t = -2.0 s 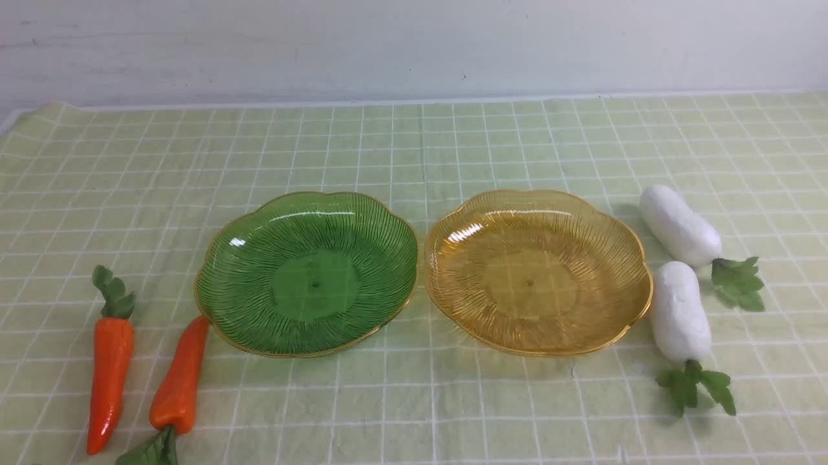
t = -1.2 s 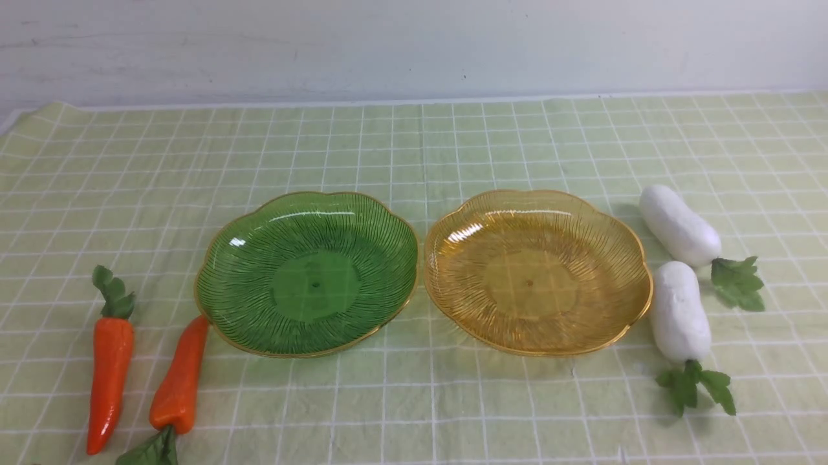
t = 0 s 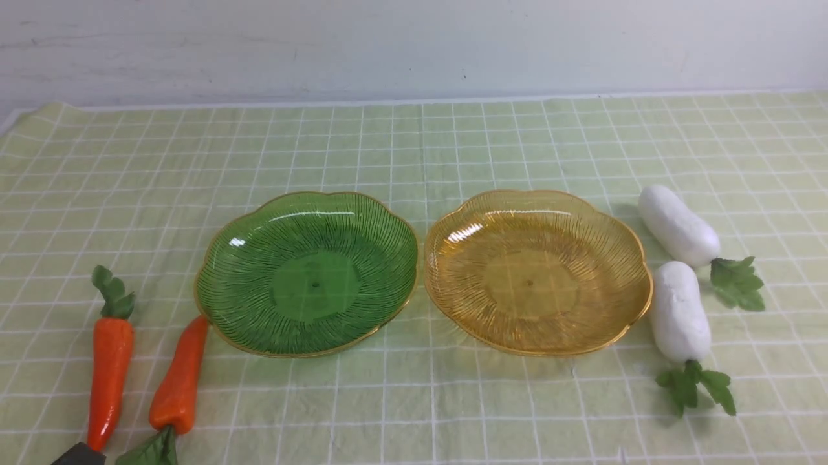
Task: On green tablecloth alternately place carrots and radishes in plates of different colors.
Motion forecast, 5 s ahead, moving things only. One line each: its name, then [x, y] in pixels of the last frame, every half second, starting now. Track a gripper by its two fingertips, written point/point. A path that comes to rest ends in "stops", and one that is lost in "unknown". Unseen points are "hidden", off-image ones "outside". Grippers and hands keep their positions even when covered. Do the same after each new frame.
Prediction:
white radish with green leaves: [684, 329] [684, 329] [684, 329] [684, 329] [688, 328] [693, 327] [655, 239] [569, 237] [542, 280] [525, 279] [525, 280]
white radish with green leaves: [696, 242] [696, 242] [696, 242] [696, 242] [696, 242] [696, 242] [696, 242] [696, 242] [696, 242] [696, 242] [690, 198]
robot's left gripper: [86, 457]/[86, 457] [81, 437]/[81, 437] [164, 454]/[164, 454] outside outside outside outside outside outside outside outside
robot's right gripper: outside outside [815, 352]/[823, 352] [713, 327]/[738, 328] [672, 320]/[728, 326] [674, 348]/[713, 350] [665, 242]/[706, 247] [545, 263]/[584, 256] [557, 227]/[612, 217] [658, 210]/[709, 197] [659, 238]/[696, 231]

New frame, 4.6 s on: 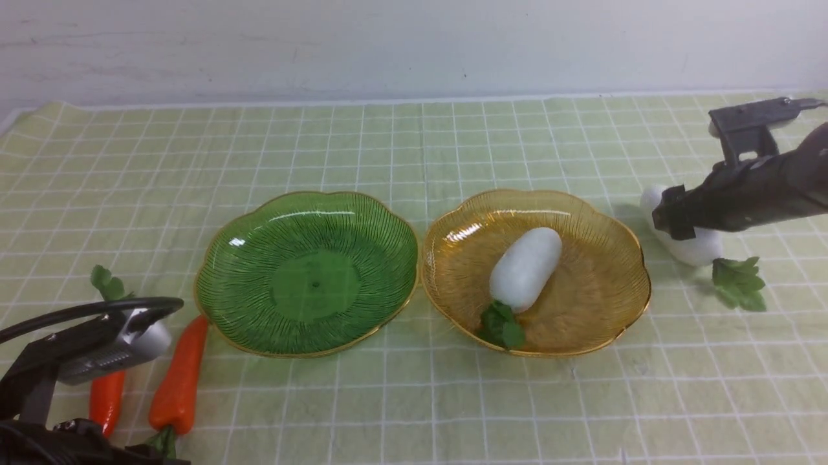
white radish with green leaves: [696, 242] [688, 187] [671, 169] [641, 206] [612, 244] [594, 266] stops
orange carrot with green leaves: [173, 398] [173, 398] [173, 398] [173, 398] [173, 398] [173, 398] [170, 398] [153, 394] [177, 368] [234, 329] [291, 289]
robot's left gripper: outside outside outside outside [80, 386]/[128, 378] [71, 382]/[119, 368] [136, 404]/[177, 393] [147, 430]/[182, 420] [119, 334]/[158, 323] [256, 276]/[292, 254] [206, 239]/[246, 229]
robot's right gripper: [660, 220]/[709, 209] [661, 219]/[698, 210] [606, 199]/[641, 204] [560, 222]/[612, 234] [657, 115]/[688, 120] [780, 300]/[781, 300] [801, 361]/[801, 361] [801, 359]/[801, 359] [799, 351]/[799, 351] [795, 340]/[796, 340] [796, 341]/[796, 341]

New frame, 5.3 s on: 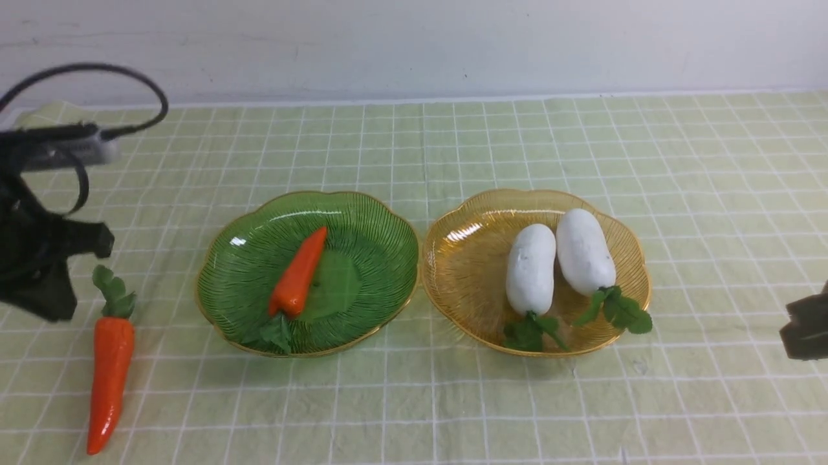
orange carrot with green leaves: [110, 359] [110, 359] [110, 359] [170, 325] [230, 291] [278, 264] stops
robot's left gripper: [63, 307]/[66, 307] [86, 361]/[97, 359] [92, 365]/[135, 357] [85, 288]/[112, 284] [261, 234]/[283, 233] [245, 240]/[292, 244] [256, 244]/[290, 244] [273, 242]/[273, 242] [273, 243]/[273, 243] [273, 243]/[273, 243] [267, 153]/[267, 153]
robot's right gripper: [796, 341]/[796, 341] [790, 338]/[790, 338] [788, 338]/[788, 338] [785, 332]/[785, 332] [783, 330]/[783, 330] [783, 330]/[783, 330] outside outside outside outside outside

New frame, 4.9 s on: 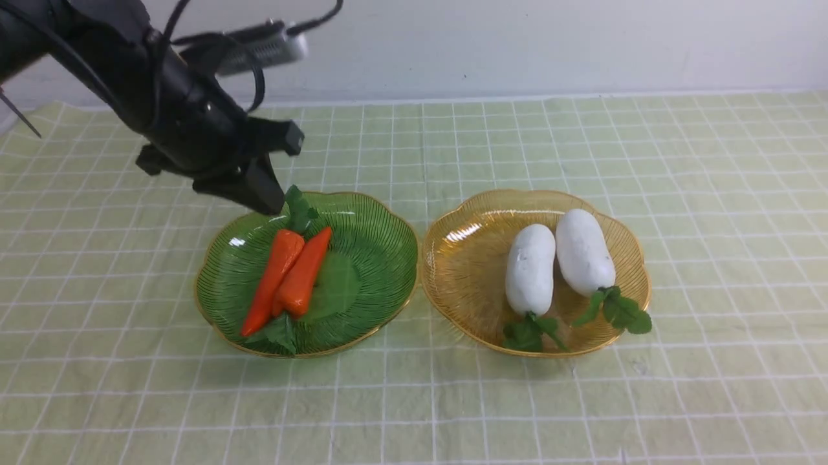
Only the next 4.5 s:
robot's left gripper: [274, 192]/[274, 192] [181, 37]/[181, 37] [95, 189]/[95, 189] [89, 331]/[89, 331] outside outside [7, 368]/[7, 368] [53, 461]/[53, 461] outside outside

